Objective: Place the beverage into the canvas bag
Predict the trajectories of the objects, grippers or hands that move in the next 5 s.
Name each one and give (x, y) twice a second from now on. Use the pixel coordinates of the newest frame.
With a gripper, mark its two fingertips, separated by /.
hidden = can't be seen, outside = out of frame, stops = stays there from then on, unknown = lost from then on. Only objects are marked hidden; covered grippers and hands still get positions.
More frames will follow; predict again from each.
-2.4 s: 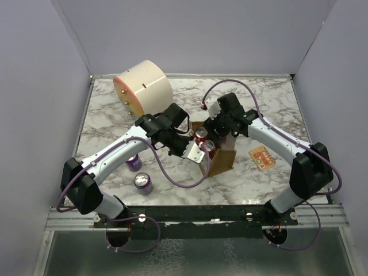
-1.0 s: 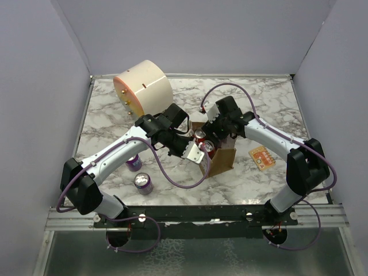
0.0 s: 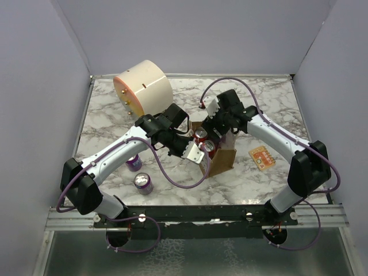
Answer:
purple soda can: (133, 161) (133, 161) (133, 161) (133, 161) (133, 161) (133, 161) (133, 161) (134, 161) (134, 156) (150, 118) (178, 108)
robot's left gripper: (192, 156)/(191, 158) (192, 156)/(191, 158) (192, 155)/(192, 157) (194, 139)/(187, 159) (155, 115)/(161, 137) (124, 137)/(138, 152) (125, 153)/(137, 166) (127, 154)/(138, 165) (128, 149)/(137, 159) (141, 109)/(150, 122) (170, 98)/(177, 111)
robot's right gripper: (210, 136)/(219, 124) (208, 133)/(215, 122) (208, 127)/(214, 114) (211, 132)/(216, 117) (222, 128)/(231, 108) (227, 132)/(238, 110) (227, 135)/(237, 113) (227, 136)/(237, 114) (227, 139)/(235, 117) (226, 154)/(228, 133) (220, 159)/(221, 141)

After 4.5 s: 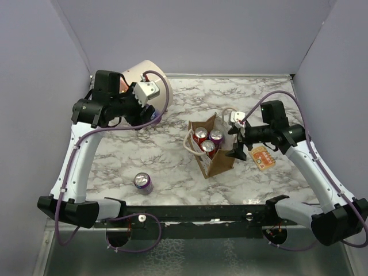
purple soda can: (152, 115) (180, 107) (203, 116) (213, 134) (220, 148) (220, 151) stops
robot's left gripper: (143, 107)/(152, 120) (172, 97)/(179, 111) (196, 107)/(200, 121) (209, 126)/(211, 138) (217, 137)/(217, 149) (218, 144)/(216, 156) (219, 147)/(216, 160) (220, 148)/(214, 161) (219, 149)/(211, 161) (221, 148)/(215, 161) (221, 144)/(216, 158)
robot's right gripper: (225, 154)/(228, 133) (220, 159)/(222, 142) (221, 162)/(222, 152) (224, 162)/(224, 157) (224, 163)/(224, 160) (226, 164)/(226, 163) (227, 166)/(227, 165) (228, 166)/(228, 165) (227, 164)/(227, 163) (227, 169)/(229, 157) (229, 168)/(232, 152)

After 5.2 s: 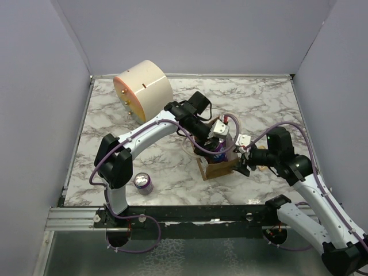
purple soda can: (218, 152) (222, 150) (225, 148) hidden hidden hidden hidden hidden hidden hidden hidden
robot's left gripper: (219, 145)/(214, 158) (220, 139)/(217, 153) (223, 141)/(221, 154) (224, 142)/(223, 156) (224, 143)/(223, 157) (223, 144)/(221, 158) (226, 143)/(224, 157) (228, 141)/(226, 155) (224, 147)/(221, 161) stops
robot's right gripper: (230, 166)/(234, 151) (238, 150)/(246, 138) (244, 140)/(253, 131) (245, 140)/(255, 133) (246, 142)/(256, 134) (238, 148)/(245, 141) (237, 148)/(243, 141) (235, 146)/(240, 142) (236, 137)/(236, 137) stops

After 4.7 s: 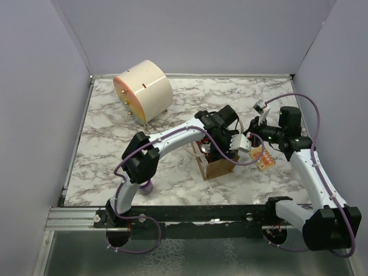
robot's left gripper: (224, 147)/(221, 161) (224, 147)/(221, 161) (224, 147)/(222, 162) (226, 143)/(223, 159) (224, 141)/(220, 158) (214, 134)/(211, 153) (170, 117)/(172, 139) (143, 142)/(149, 164) (137, 159)/(143, 180) (136, 168)/(140, 188) (138, 169)/(142, 188)
robot's right gripper: (236, 138)/(237, 137) (237, 137)/(238, 137) (237, 136)/(238, 135) (237, 136)/(238, 136) (237, 136)/(238, 135) (237, 137)/(237, 136) (233, 142)/(236, 135) (231, 148)/(237, 132) stops

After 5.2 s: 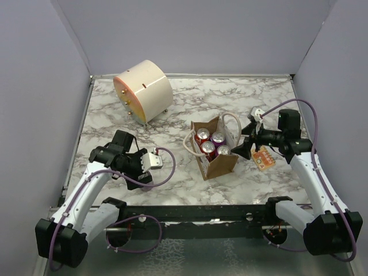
purple soda can: (144, 182) (147, 175) (154, 148) (173, 119) (189, 110) (196, 115) (203, 127) (208, 137) (213, 147) (216, 151) (217, 153)
robot's left gripper: (142, 168)/(144, 186) (145, 168)/(146, 183) (149, 138)/(152, 154) (163, 100)/(170, 116) (182, 95)/(189, 109) (189, 106)/(194, 118) (196, 116)/(199, 129) (202, 127)/(204, 140) (211, 135)/(211, 148) (216, 139)/(215, 153) (219, 142)/(217, 155)
robot's right gripper: (232, 149)/(240, 132) (232, 149)/(240, 132) (232, 149)/(241, 131) (239, 142)/(248, 123) (224, 158)/(226, 137) (222, 167)/(222, 151) (221, 162)/(222, 154) (223, 160)/(223, 159) (223, 162)/(223, 161) stops

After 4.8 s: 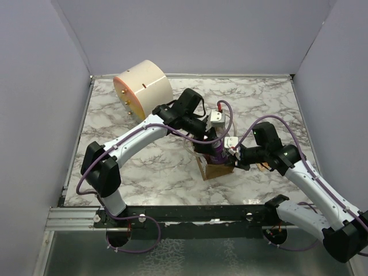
purple soda can: (217, 152) (217, 154) (217, 155) (217, 155) (216, 156) (216, 157) (217, 159) (216, 160) (215, 161) stops
robot's left gripper: (218, 141)/(216, 154) (223, 143)/(220, 156) (224, 145)/(221, 157) (220, 146)/(220, 157) (218, 148)/(215, 161) (219, 153)/(214, 166) (222, 155)/(215, 167) (221, 158)/(213, 169) (221, 158)/(213, 170) (223, 157)/(212, 171) (222, 153)/(211, 169)

